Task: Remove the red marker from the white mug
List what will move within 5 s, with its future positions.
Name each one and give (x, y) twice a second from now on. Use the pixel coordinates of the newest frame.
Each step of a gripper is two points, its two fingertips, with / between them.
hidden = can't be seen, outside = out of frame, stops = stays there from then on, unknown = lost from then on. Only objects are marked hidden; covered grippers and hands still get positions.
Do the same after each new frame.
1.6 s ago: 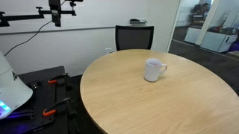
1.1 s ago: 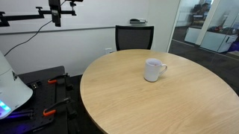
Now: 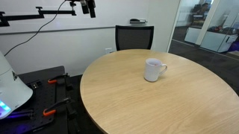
gripper: (88, 14)/(94, 17) (109, 19)/(114, 21) (111, 21)/(116, 22) (122, 34)/(130, 31) (131, 40)/(142, 36) (141, 41)/(154, 37) (141, 42)/(154, 38) (138, 46)/(153, 43) (137, 50)/(152, 47) (141, 51)/(153, 49) (144, 55)/(155, 53)

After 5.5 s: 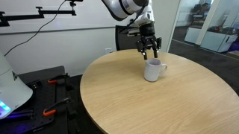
red marker: (152, 72) (152, 72) (152, 72) (152, 72) (152, 72) (152, 72) (152, 72) (152, 72) (152, 72) (152, 70) (152, 62)
gripper: (146, 59)/(156, 58) (148, 61)/(157, 59) (151, 63)/(158, 61) (151, 63)/(159, 61) (151, 64)/(158, 62) (151, 65)/(158, 63) (152, 66)/(158, 65) (152, 68)/(157, 67) (153, 68)/(156, 68) (154, 66)/(156, 65) (153, 58)/(156, 57)

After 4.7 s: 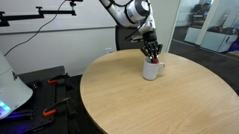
red marker: (152, 67) (153, 57) (152, 45) (145, 38) (135, 34) (126, 37) (121, 45) (119, 52) (117, 56) (118, 58) (118, 58)
gripper: (153, 62)/(156, 62) (154, 53)/(157, 52) (154, 41)/(156, 41) (147, 33)/(149, 32) (135, 31)/(137, 30) (128, 34)/(129, 33) (124, 44)/(125, 43) (121, 53)/(122, 52) (120, 57)/(122, 56) (119, 57)/(123, 55) (118, 54)/(124, 51)

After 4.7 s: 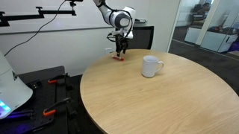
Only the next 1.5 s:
gripper: (119, 56)/(124, 53) (119, 53)/(124, 50) (120, 49)/(125, 46) (119, 49)/(125, 46)

